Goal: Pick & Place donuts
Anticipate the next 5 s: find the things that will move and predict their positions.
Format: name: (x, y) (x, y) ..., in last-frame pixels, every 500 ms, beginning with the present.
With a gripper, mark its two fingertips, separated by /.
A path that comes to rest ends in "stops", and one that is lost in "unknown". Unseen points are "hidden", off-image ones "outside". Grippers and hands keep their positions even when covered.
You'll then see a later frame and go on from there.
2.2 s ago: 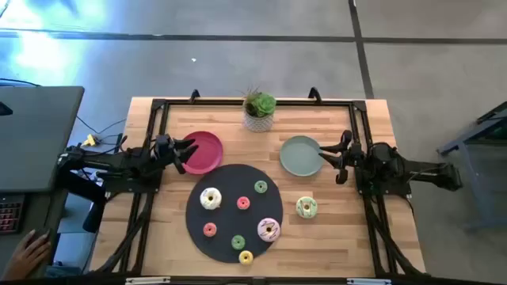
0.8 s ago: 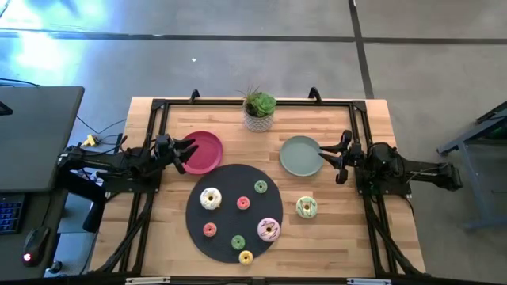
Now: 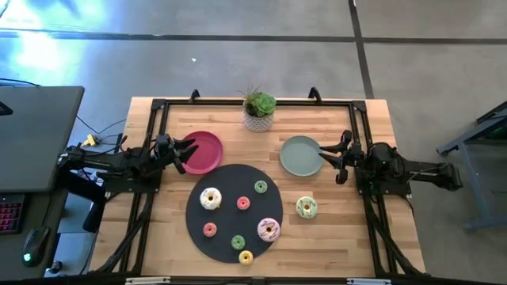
robot's left gripper: (196, 141)/(199, 146) (196, 141)/(199, 146) (196, 141)/(199, 146) (196, 141)/(199, 146) (195, 140)/(198, 145) (197, 144)/(199, 150) (192, 151)/(193, 159) (208, 180)/(207, 188) (216, 189)/(215, 197) (213, 186)/(213, 194) (212, 190)/(212, 194)

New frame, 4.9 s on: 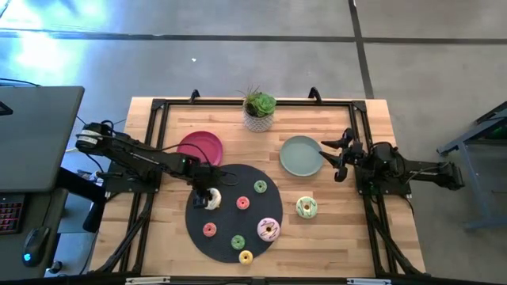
large white donut: (211, 199) (215, 188) (208, 153) (206, 144) stops
large pink striped donut: (269, 230) (269, 230) (269, 230) (269, 230) (269, 230) (269, 230) (269, 230) (269, 230) (269, 230) (268, 231) (239, 191)
robot's left gripper: (212, 189)/(211, 195) (213, 179)/(214, 181) (205, 146)/(205, 146) (203, 139)/(204, 140) (199, 131)/(203, 138) (205, 126)/(209, 133) (220, 148)/(219, 157) (228, 170)/(226, 180) (227, 172)/(226, 181) (227, 172)/(226, 182) (213, 137)/(215, 148)
robot's right gripper: (319, 152)/(321, 143) (319, 150)/(321, 142) (319, 150)/(321, 142) (319, 151)/(321, 142) (319, 151)/(321, 142) (321, 151)/(321, 142) (291, 179)/(289, 170) (278, 213)/(275, 204) (268, 230)/(266, 221) (266, 229)/(265, 225) (235, 169)/(235, 169)

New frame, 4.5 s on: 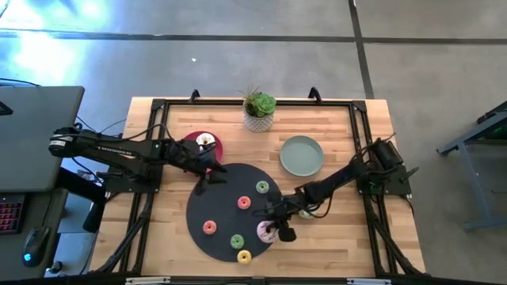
large pink striped donut: (268, 231) (239, 191) (210, 151) (209, 155) stops
large green striped donut: (307, 207) (307, 207) (307, 207) (307, 207) (307, 207) (307, 207) (307, 207) (307, 207) (307, 207) (307, 207) (295, 207)
robot's left gripper: (227, 172)/(226, 182) (213, 137)/(215, 148) (208, 128)/(211, 139) (209, 132)/(211, 143) (209, 132)/(211, 143) (209, 132)/(211, 143) (207, 135)/(210, 146) stops
robot's right gripper: (266, 229)/(265, 225) (235, 169)/(235, 169) (211, 149)/(212, 148) (208, 151)/(209, 149) (209, 155)/(211, 148) (216, 162)/(217, 154) (273, 191)/(273, 182) (309, 215)/(310, 203) (316, 203)/(315, 192) (303, 204)/(303, 193) (306, 205)/(306, 201)

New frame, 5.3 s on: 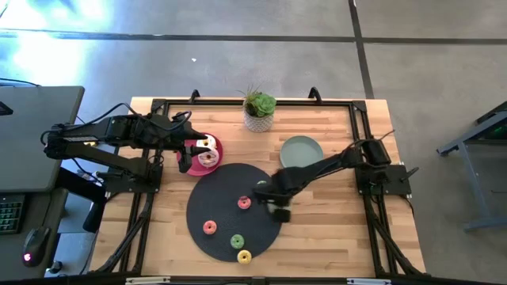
large green striped donut: (278, 206) (241, 184) (204, 163) (196, 157) (195, 155) (195, 154) (195, 154) (193, 154) (192, 153) (193, 157) (194, 159)
robot's left gripper: (207, 138)/(209, 148) (204, 132)/(207, 142) (185, 111)/(191, 121) (172, 131)/(178, 138) (180, 146)/(187, 152) (185, 148)/(191, 154) (187, 152)/(188, 153) (186, 153)/(186, 153) (187, 156)/(187, 156) stops
robot's right gripper: (279, 201)/(279, 200) (215, 160)/(216, 160) (199, 153)/(199, 152) (198, 152)/(198, 151) (196, 150)/(197, 150) (195, 152)/(195, 151) (192, 152)/(193, 151) (198, 161)/(201, 152) (206, 174)/(207, 164) (210, 178)/(211, 169) (212, 186)/(212, 178)

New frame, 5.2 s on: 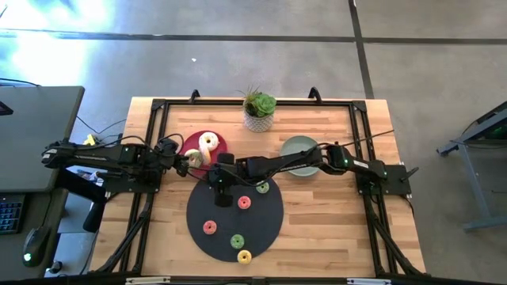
large pink striped donut: (204, 155) (208, 153) (214, 151) stops
robot's left gripper: (187, 156)/(187, 156) (184, 151)/(187, 154) (185, 143)/(191, 147) (202, 152)/(206, 157) (211, 156)/(214, 162) stops
robot's right gripper: (212, 186)/(212, 178) (210, 186)/(210, 178) (209, 186)/(210, 178) (248, 186)/(247, 177) (266, 194)/(264, 184) (265, 189)/(265, 182) (278, 167)/(278, 166) (304, 150)/(304, 150) (305, 152)/(305, 151) (302, 149)/(304, 143) (298, 161)/(301, 152)

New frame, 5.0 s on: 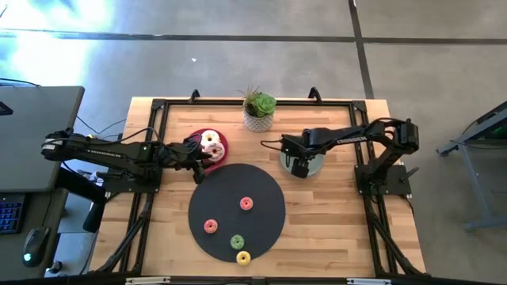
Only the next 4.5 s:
small red donut: (246, 203) (246, 203) (246, 203) (247, 200) (248, 197) (262, 176) hidden hidden hidden (291, 161)
robot's right gripper: (298, 161)/(301, 152) (260, 188)/(259, 178) (248, 207)/(246, 198) (249, 213)/(246, 204) (247, 204)/(247, 204) (276, 169)/(276, 168) (292, 163)/(292, 162) (290, 164)/(290, 164) (289, 165)/(290, 160) (263, 182)/(263, 173)

